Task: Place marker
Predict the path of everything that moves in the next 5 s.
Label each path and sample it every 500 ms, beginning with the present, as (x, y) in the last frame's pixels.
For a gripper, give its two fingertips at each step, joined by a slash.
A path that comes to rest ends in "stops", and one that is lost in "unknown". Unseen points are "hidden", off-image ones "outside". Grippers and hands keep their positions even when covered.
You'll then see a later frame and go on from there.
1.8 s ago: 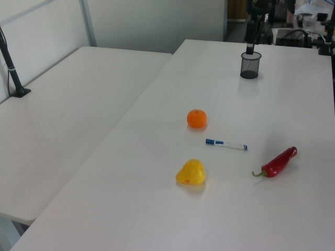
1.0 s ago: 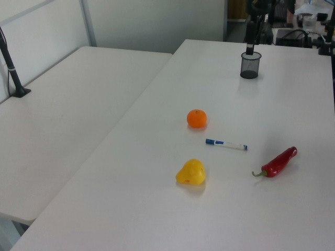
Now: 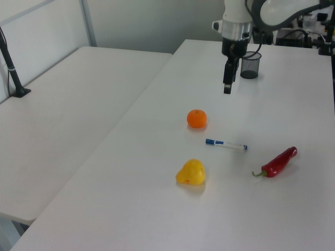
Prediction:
blue and white marker: (226, 144) (226, 144) (226, 144) (226, 144) (226, 144) (225, 141) (226, 119) (238, 85) (246, 58) (245, 39) (248, 28)
gripper: (231, 82)/(227, 93) (225, 102)/(222, 115) (221, 121)/(217, 136) (222, 137)/(220, 151) (221, 143)/(220, 148) (221, 143)/(220, 147) (221, 118)/(219, 121) (233, 84)/(231, 86) (241, 57)/(239, 59) (240, 40)/(237, 42) (244, 18)/(241, 20)

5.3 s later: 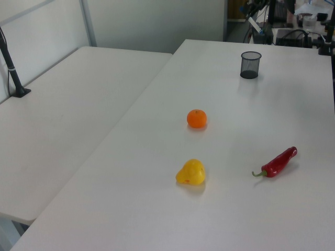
blue and white marker: (252, 21) (249, 28) (249, 40) (249, 48) (249, 53) (250, 59) stops
gripper: (249, 18)/(245, 19) (246, 24)/(243, 26) (247, 38)/(244, 40) (247, 44)/(244, 46) (250, 44)/(242, 48) (254, 32)/(241, 39) (259, 16)/(246, 22) (266, 16)/(253, 22) (255, 32)/(245, 39) (250, 40)/(242, 48) (248, 38)/(243, 47)

